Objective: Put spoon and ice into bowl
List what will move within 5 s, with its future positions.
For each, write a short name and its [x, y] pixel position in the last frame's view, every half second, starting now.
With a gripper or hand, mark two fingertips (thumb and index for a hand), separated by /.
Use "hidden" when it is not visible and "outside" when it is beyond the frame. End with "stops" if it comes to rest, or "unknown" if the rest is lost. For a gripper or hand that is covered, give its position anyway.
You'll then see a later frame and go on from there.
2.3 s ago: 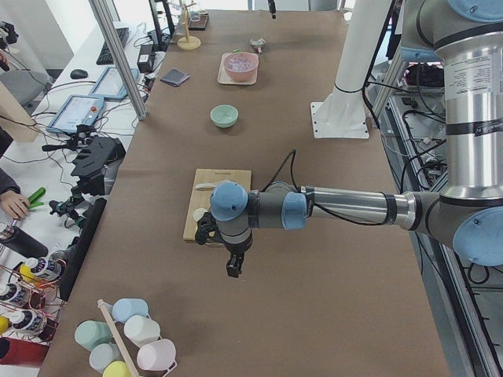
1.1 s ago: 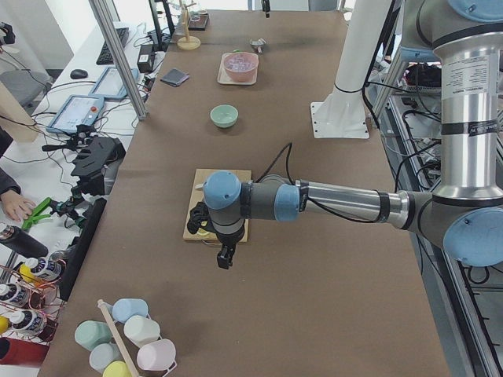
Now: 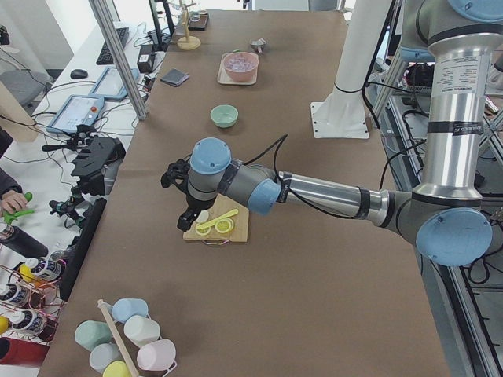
white spoon: hidden hidden hidden [214, 185] [214, 185] [214, 185] [214, 180] [216, 158] [217, 137] [218, 123] [218, 118]
green-handled reacher tool: [16, 212] [17, 210] [19, 209] [20, 207] [23, 208] [26, 208] [29, 208] [29, 208] [30, 208] [30, 212] [28, 217]
human hand: [26, 200]/[24, 208] [29, 198]/[26, 206] [32, 196]/[28, 205] [35, 195]/[31, 204] [38, 195]/[34, 204] [41, 195]/[37, 204] [43, 195]/[39, 204] [43, 193]/[40, 203] stops
robot's left gripper: [188, 227]/[206, 206] [200, 199]/[212, 178] [200, 188]/[207, 168] [202, 184]/[206, 166] [201, 191]/[203, 174] [202, 191]/[203, 178] [202, 186]/[203, 182] [202, 170]/[202, 166] [206, 141]/[205, 137] [212, 123]/[211, 120] [213, 119]/[211, 116]
robot's right gripper: [246, 10]/[241, 3] [236, 18]/[233, 11] [234, 43]/[235, 34] [234, 49]/[236, 39] [234, 49]/[237, 40] [234, 49]/[237, 40] [234, 50]/[237, 40] [234, 50]/[237, 40] [234, 50]/[236, 40] [235, 52]/[237, 44] [237, 56]/[239, 47]

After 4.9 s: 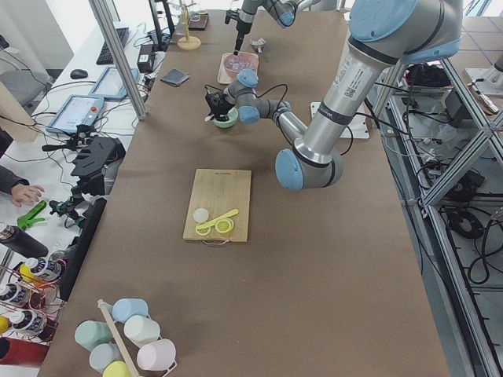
clear ice cube: [236, 67] [236, 67] [236, 67] [236, 67] [236, 67] [236, 67] [236, 67] [236, 67] [232, 67] [228, 83] [224, 101]
robot's left gripper: [212, 119]/[210, 116] [216, 121]/[214, 114] [219, 131]/[218, 114] [209, 153]/[214, 135] [208, 158]/[214, 140] [208, 159]/[213, 141] [208, 160]/[213, 142] [208, 159]/[213, 141] [191, 178]/[200, 158] [174, 207]/[188, 186] [176, 222]/[191, 200]
robot's right gripper: [236, 55]/[238, 46] [238, 59]/[240, 50] [238, 61]/[240, 52] [236, 64]/[238, 56] [236, 66]/[238, 59] [236, 69]/[237, 63] [236, 69]/[237, 65] [234, 67]/[235, 64] [232, 69]/[233, 67] [227, 83]/[229, 81] [223, 103]/[226, 101]

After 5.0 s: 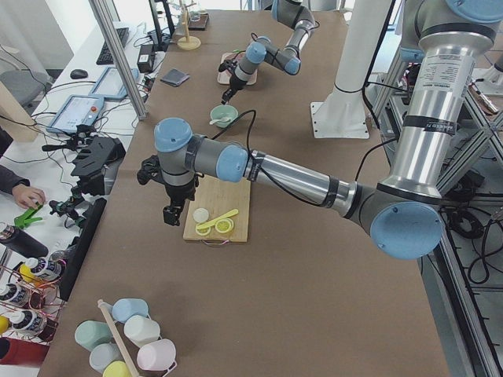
clear ice cube: [223, 103] [225, 110] [225, 117] stops
human hand: [44, 196]/[41, 204] [45, 194]/[42, 203] [30, 182]/[33, 188] outside outside outside outside outside outside outside outside
robot's left gripper: [177, 223]/[191, 201] [185, 233]/[197, 209] [191, 241]/[203, 217] [216, 265]/[224, 239] [235, 279]/[240, 252] [238, 282]/[243, 254] [238, 283]/[243, 255] [238, 282]/[243, 254] [237, 281]/[242, 254] [234, 279]/[240, 251] [230, 272]/[238, 245]
robot's right gripper: [223, 104]/[226, 102] [225, 111]/[230, 107] [220, 107]/[228, 99] [212, 86]/[218, 77] [217, 50]/[220, 41] [234, 23]/[234, 13] [255, 13]/[256, 2] [263, 15]/[264, 6] [269, 10]/[267, 2] [273, 8]/[271, 1] [273, 8]/[271, 1]

